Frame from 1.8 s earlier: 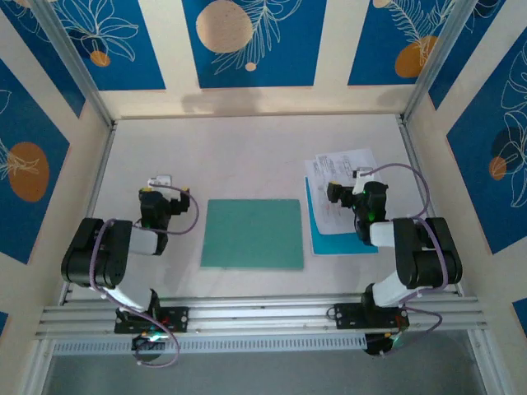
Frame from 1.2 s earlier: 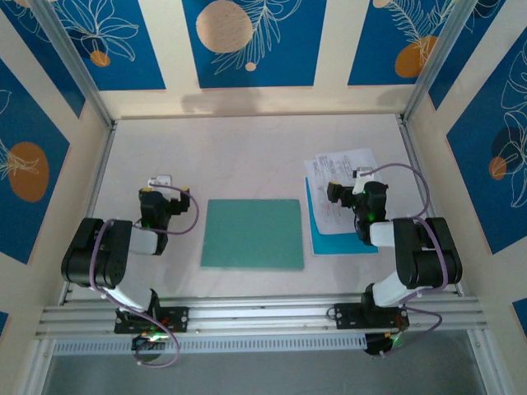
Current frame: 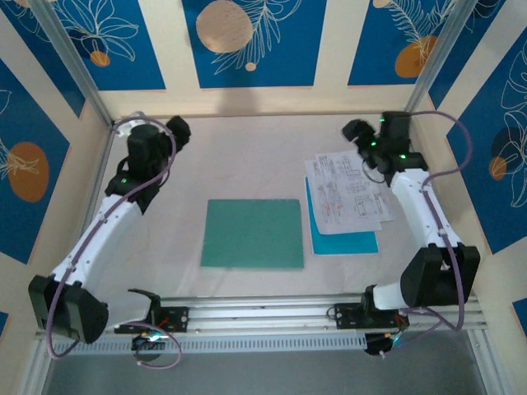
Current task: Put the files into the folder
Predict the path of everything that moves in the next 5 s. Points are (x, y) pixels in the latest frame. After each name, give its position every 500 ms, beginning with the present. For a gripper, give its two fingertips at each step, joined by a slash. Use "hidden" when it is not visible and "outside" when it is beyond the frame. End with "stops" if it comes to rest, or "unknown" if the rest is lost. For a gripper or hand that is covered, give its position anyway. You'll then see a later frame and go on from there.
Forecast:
green folder: (253, 234) (253, 234) (253, 234) (255, 232) (254, 230) (245, 222) (245, 212) (250, 209) (254, 208) (256, 209) (261, 205)
robot's left gripper: (156, 143)/(180, 123) (207, 251)/(227, 227) (229, 277)/(240, 256) (240, 269)/(244, 259) (231, 259)/(233, 256) (206, 247)/(211, 239) (202, 225)/(212, 220) (207, 221)/(222, 213) (213, 216)/(227, 204) (217, 207)/(230, 195) (220, 201)/(234, 190)
robot's right gripper: (347, 130)/(363, 148) (292, 183)/(311, 192) (287, 193)/(305, 200) (287, 196)/(305, 202) (287, 198)/(305, 205) (285, 203)/(303, 209) (282, 198)/(298, 206) (282, 185)/(297, 192) (280, 191)/(296, 197) (274, 214)/(290, 222) (286, 199)/(301, 209)

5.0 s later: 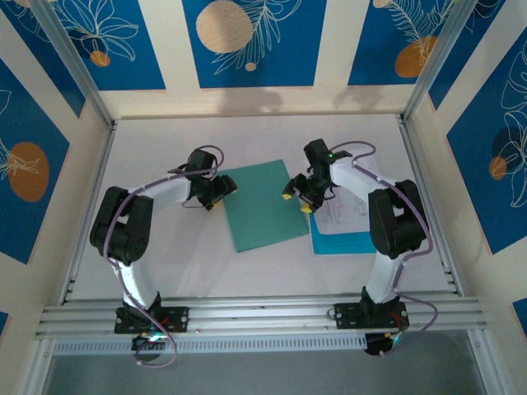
green folder: (261, 205) (258, 207) (248, 215) (248, 215) (248, 215) (248, 215) (248, 215) (248, 215) (248, 214) (247, 212) (245, 210)
robot's left gripper: (220, 201)/(234, 191) (238, 215)/(251, 206) (233, 225)/(246, 215) (227, 235)/(241, 224) (224, 244)/(237, 233) (229, 253)/(241, 240) (231, 259)/(242, 245) (234, 260)/(243, 245) (235, 256)/(240, 244) (240, 250)/(243, 242) (242, 241)/(242, 241)
robot's right gripper: (286, 199)/(301, 208) (276, 206)/(288, 212) (268, 215)/(280, 223) (273, 214)/(287, 220) (269, 215)/(284, 220) stops

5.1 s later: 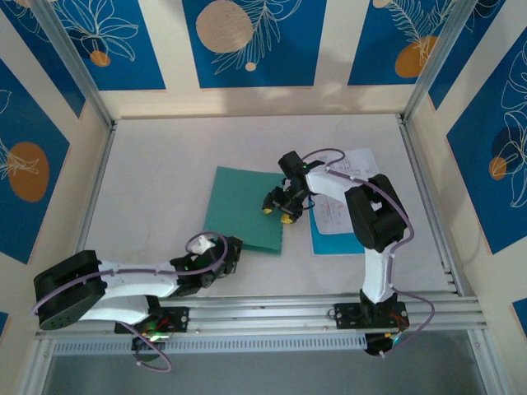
green folder: (245, 210) (242, 212) (239, 212) (239, 211) (239, 210) (239, 208) (239, 208) (244, 206) (248, 206) (243, 207) (217, 212)
robot's left gripper: (241, 241)/(241, 241) (239, 243)/(239, 243) (238, 245)/(238, 245) (233, 250)/(237, 235) (251, 219)/(270, 216) (258, 222)/(276, 231) (257, 222)/(258, 223) (254, 220)/(254, 220) (247, 217)/(247, 217) (203, 210)/(203, 210) (136, 227)/(153, 220)
robot's right gripper: (266, 212)/(281, 219) (268, 207)/(277, 214) (271, 209)/(272, 210) (270, 208)/(270, 209) (268, 204)/(268, 204) (266, 199)/(266, 199) (265, 199)/(266, 199) (282, 181)/(292, 192) (264, 216)/(265, 216) (270, 223)/(271, 223) (272, 224)/(272, 224)

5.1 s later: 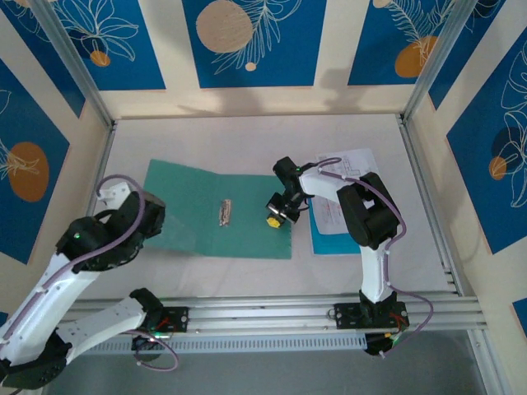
green folder: (214, 212) (217, 215) (220, 216) (224, 217) (229, 217) (231, 217) (233, 217) (234, 217) (237, 217) (247, 215) (247, 215)
robot's left gripper: (131, 221)/(149, 213) (209, 206)/(218, 204) (271, 210)/(275, 210) (274, 221)/(276, 222) (285, 225)/(287, 225) (290, 225)/(291, 225) (285, 216)/(295, 217) (277, 200)/(287, 201) (283, 203)/(290, 205) (292, 200)/(299, 200) (275, 197)/(287, 197)
robot's right gripper: (272, 224)/(272, 224) (275, 206)/(277, 207) (316, 230)/(318, 231) (315, 237)/(321, 241) (318, 243)/(323, 246) (319, 241)/(324, 244) (339, 224)/(344, 228) (354, 238)/(359, 243) (354, 239)/(358, 242) (350, 235)/(354, 237) (349, 224)/(353, 227)

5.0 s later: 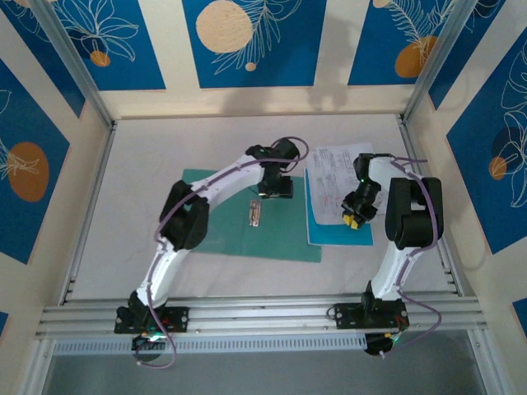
green folder: (247, 215) (246, 215) (252, 211) (253, 207) (253, 207) (253, 207) (257, 209) stops
blue notebook: (337, 207) (336, 208) (331, 211) (329, 212) (327, 211) (324, 212) (306, 213) (309, 215) (308, 217) stops
white printed sheet: (351, 180) (350, 181) (349, 185) (348, 187) (347, 188) (343, 189) (323, 186) (326, 188) (328, 191) (329, 195) (330, 196)
white printed sheet: (339, 187) (338, 188) (336, 190) (335, 192) (333, 192) (329, 193) (310, 192) (312, 194) (313, 197) stops
robot's left gripper: (274, 197)/(286, 197) (259, 231)/(267, 230) (270, 229)/(278, 228) (271, 225)/(278, 224) (247, 209)/(253, 206) (230, 229)/(236, 226) (235, 232)/(241, 228) (250, 241)/(255, 237) (235, 237)/(242, 232) (224, 228)/(231, 223) (238, 230)/(245, 227)
robot's right gripper: (349, 224)/(353, 227) (335, 229)/(339, 232) (326, 233)/(330, 234) (324, 233)/(328, 234) (304, 228)/(308, 229) (294, 232)/(298, 232) (279, 235)/(283, 236) (281, 233)/(286, 233) (303, 208)/(309, 210) (321, 205)/(326, 208) (278, 234)/(284, 236)

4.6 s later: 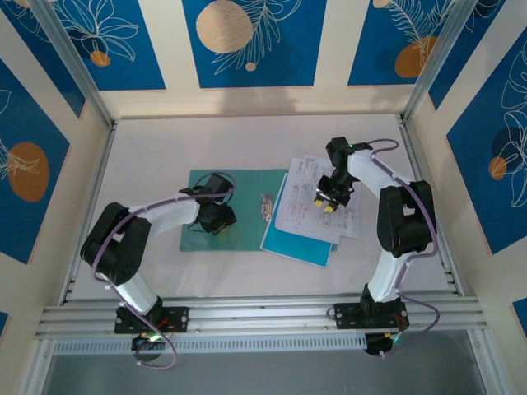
white printed sheet: (329, 196) (330, 196) (331, 195) (333, 193) (333, 193) (333, 194) (335, 195) (335, 196) (333, 195) (317, 192) (282, 197)
robot's left gripper: (224, 227)/(231, 223) (238, 232)/(244, 228) (235, 234)/(242, 230) (243, 217)/(251, 213) (294, 206)/(303, 202) (300, 208)/(310, 205) (301, 213)/(309, 211) (304, 213)/(308, 211) (307, 212)/(307, 212) (302, 203)/(302, 203) (260, 210)/(260, 210)
robot's right gripper: (319, 206)/(325, 209) (276, 239)/(282, 240) (288, 247)/(294, 249) (293, 223)/(300, 226) (355, 204)/(359, 208) (356, 207)/(359, 211) (357, 215)/(359, 217) (357, 215)/(360, 217) (357, 215)/(360, 218) (343, 179)/(356, 189) (327, 186)/(340, 194)

